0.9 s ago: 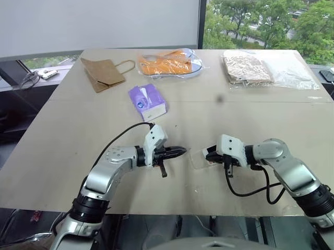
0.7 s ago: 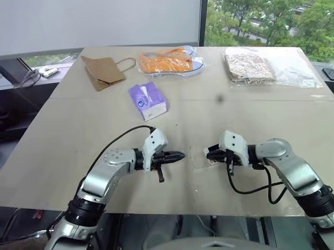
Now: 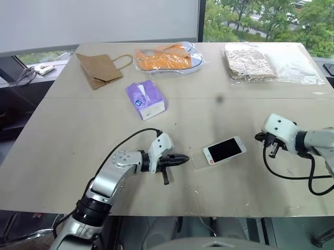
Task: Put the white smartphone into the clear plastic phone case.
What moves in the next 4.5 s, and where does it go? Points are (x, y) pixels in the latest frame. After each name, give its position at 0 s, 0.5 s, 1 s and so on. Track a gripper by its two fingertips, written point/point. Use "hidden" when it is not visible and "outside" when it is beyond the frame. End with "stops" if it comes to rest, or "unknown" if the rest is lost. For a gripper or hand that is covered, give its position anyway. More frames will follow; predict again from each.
white smartphone: (224, 151) (216, 153) (210, 149) (201, 141) (199, 140) (198, 140) (199, 141) (198, 142) (200, 142) (201, 143)
clear plastic phone case: (211, 155) (212, 155) (210, 150) (201, 142) (199, 141) (198, 141) (199, 142) (198, 143) (200, 143) (201, 144)
left gripper: (189, 157)/(188, 159) (190, 155)/(190, 156) (189, 147)/(189, 149) (181, 133)/(181, 134) (191, 134)/(190, 136) (192, 134)/(191, 136) (189, 137)/(188, 139) (186, 140)/(186, 142) (187, 141)/(187, 143) (189, 140)/(189, 142)
right gripper: (255, 136)/(255, 138) (239, 146)/(240, 148) (228, 148)/(229, 150) (219, 147)/(220, 149) (224, 140)/(224, 142) (214, 144)/(215, 146) (206, 145)/(207, 147) (201, 149)/(201, 151) (202, 150)/(202, 152) (213, 146)/(213, 148)

